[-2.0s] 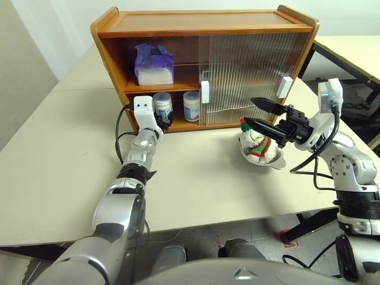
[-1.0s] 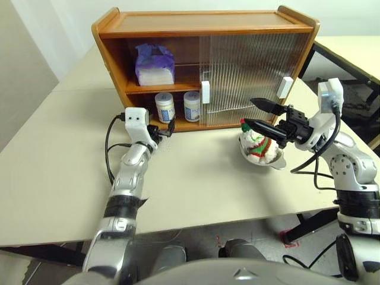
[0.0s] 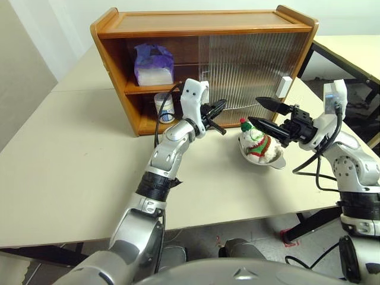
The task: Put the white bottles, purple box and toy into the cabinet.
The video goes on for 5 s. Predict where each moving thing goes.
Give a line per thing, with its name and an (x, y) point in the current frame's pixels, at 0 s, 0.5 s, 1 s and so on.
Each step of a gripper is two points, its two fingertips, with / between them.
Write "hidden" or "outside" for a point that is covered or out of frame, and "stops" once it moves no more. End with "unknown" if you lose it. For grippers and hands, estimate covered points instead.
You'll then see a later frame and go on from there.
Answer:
ribbed glass sliding door: (243, 80) (239, 80) (223, 80) (199, 81) (170, 83) (159, 83) (164, 82) (160, 82) stops
ribbed glass sliding door with crack: (249, 79) (245, 79) (242, 78) (241, 78) (241, 78) (243, 78) (251, 78) (248, 78) (246, 77) (247, 77) (243, 77)
left gripper: (223, 100)/(227, 101) (210, 93)/(213, 93) (193, 91)/(197, 91) (170, 91)/(173, 91) (141, 94)/(145, 94) (135, 95)/(142, 97) (170, 93)/(193, 105) (154, 103)/(170, 121) (154, 110)/(170, 128) (154, 105)/(171, 124) (154, 99)/(170, 121)
right gripper: (248, 118)/(255, 99) (250, 118)/(258, 99) (250, 118)/(259, 99) (250, 117)/(258, 98) (248, 116)/(255, 98) (247, 116)/(255, 98) (248, 115)/(256, 96) (277, 100)/(278, 98) (290, 90)/(292, 88) (289, 89)/(291, 87) (281, 91)/(283, 89)

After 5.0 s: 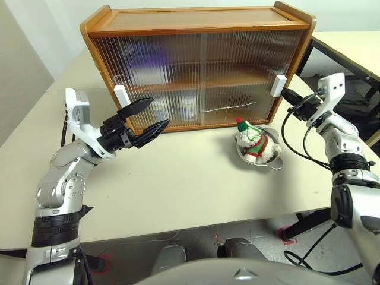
ribbed glass sliding door with crack: (243, 77) (229, 78) (214, 79) (202, 80) (187, 80) (177, 80) (178, 80) (172, 81) stops
left gripper: (154, 99)/(170, 121) (153, 98)/(169, 119) (154, 97)/(170, 119) (154, 98)/(171, 119) (152, 100)/(169, 120) (151, 99)/(169, 119) (153, 98)/(171, 118) (162, 95)/(178, 115) (163, 95)/(178, 116) (160, 95)/(176, 116) (158, 96)/(175, 116)
right gripper: (281, 91)/(283, 89) (269, 81)/(271, 78) (254, 87)/(255, 84) (241, 90)/(242, 87) (227, 91)/(228, 88) (219, 90)/(220, 88) (230, 91)/(234, 86) (254, 104)/(269, 90) (259, 128)/(270, 115) (251, 145)/(258, 130) (250, 148)/(257, 134)

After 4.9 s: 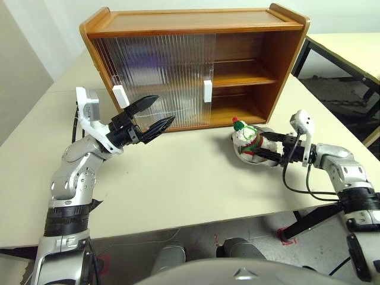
white plush toy with green hat: (252, 142) (252, 141) (254, 123) (259, 76) (255, 63) (250, 54) (238, 53) (238, 52) (233, 53) (228, 59) (226, 61)
right gripper: (250, 149)/(258, 134) (249, 144)/(256, 136) (256, 126)/(260, 122) (261, 81)/(265, 78) (256, 68)/(260, 64) (251, 59)/(255, 56) (239, 59)/(244, 55) (237, 59)/(246, 54) (236, 60)/(258, 52) (247, 69)/(264, 62) (269, 88)/(275, 86)

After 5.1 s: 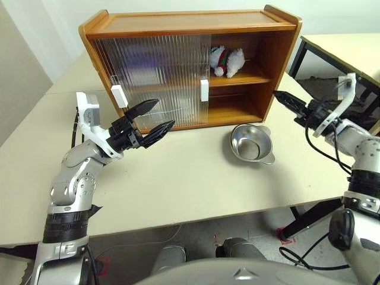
white bottle: (156, 108) (161, 107) (160, 108) (161, 108) (162, 108) (162, 108) (162, 108) (162, 108) (164, 107) (166, 106) (171, 106)
ribbed glass sliding door: (154, 83) (160, 81) (159, 83) (159, 83) (160, 83) (161, 83) (161, 83) (162, 82) (163, 82) (166, 81) (172, 80)
ribbed glass sliding door with crack: (167, 82) (176, 80) (173, 82) (174, 82) (175, 82) (176, 83) (177, 82) (178, 82) (179, 82) (181, 81) (187, 80)
white plush toy with green hat: (226, 61) (235, 61) (230, 62) (232, 62) (233, 62) (235, 62) (235, 62) (236, 62) (238, 62) (240, 62) (246, 62)
steel bowl with handles: (251, 143) (259, 147) (256, 146) (257, 146) (258, 147) (258, 143) (255, 121) (249, 103) (247, 100) (245, 97) (248, 99)
left gripper: (159, 100)/(175, 121) (157, 102)/(173, 122) (157, 102)/(173, 122) (157, 101)/(174, 122) (157, 101)/(174, 122) (157, 100)/(174, 121) (157, 99)/(174, 120) (155, 102)/(172, 122) (152, 103)/(170, 123) (149, 103)/(168, 124) (145, 104)/(166, 125)
right gripper: (273, 92)/(277, 91) (284, 141)/(286, 126) (286, 171)/(290, 154) (280, 169)/(284, 157) (278, 165)/(279, 158) (275, 158)/(275, 155) (271, 137)/(271, 133) (261, 117)/(262, 113) (255, 112)/(256, 108) (250, 109)/(252, 105) (251, 111)/(254, 108)

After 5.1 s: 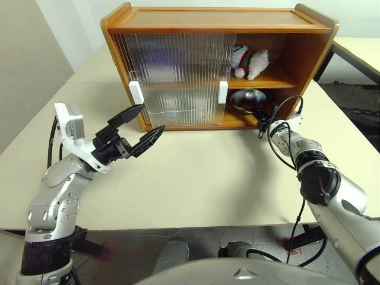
white bottle: (172, 106) (172, 106) (169, 106) (164, 106) (161, 106) (159, 106) (159, 106) (159, 106) (158, 106) stops
ribbed glass sliding door: (173, 80) (173, 80) (170, 81) (164, 81) (161, 81) (158, 80) (159, 80) (159, 81) (156, 81) stops
ribbed glass sliding door with crack: (188, 80) (188, 80) (185, 81) (179, 81) (176, 81) (173, 80) (191, 79) (212, 79) (231, 78) (241, 78) (242, 78)
white plush toy with green hat: (248, 62) (248, 62) (245, 62) (237, 61) (235, 61) (233, 61) (234, 61) (233, 61) (231, 61) stops
steel bowl with handles: (248, 100) (249, 101) (246, 100) (242, 99) (240, 99) (239, 99) (239, 99) (239, 99) (236, 99) stops
left gripper: (144, 105)/(165, 125) (147, 102)/(167, 122) (151, 102)/(170, 122) (151, 103)/(170, 124) (151, 104)/(169, 124) (150, 103)/(168, 123) (151, 102)/(169, 123) (152, 100)/(170, 122) (154, 100)/(172, 121) stops
right gripper: (252, 112)/(254, 108) (256, 119)/(261, 103) (249, 116)/(253, 115) (219, 113)/(222, 112) (195, 102)/(198, 100) (201, 92)/(204, 91) (219, 90)/(222, 89) (240, 89)/(243, 89) (259, 89)/(262, 88) (269, 89)/(272, 89) (265, 94)/(273, 91)

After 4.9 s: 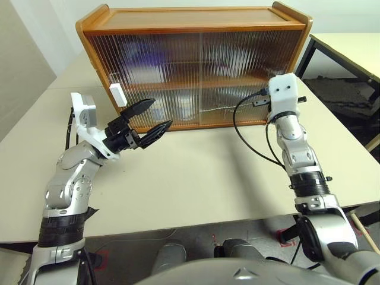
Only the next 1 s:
left gripper: (156, 99)/(173, 121) (156, 103)/(173, 124) (117, 123)/(141, 135)
right gripper: (270, 90)/(273, 89) (248, 112)/(275, 100) (278, 123)/(304, 118)

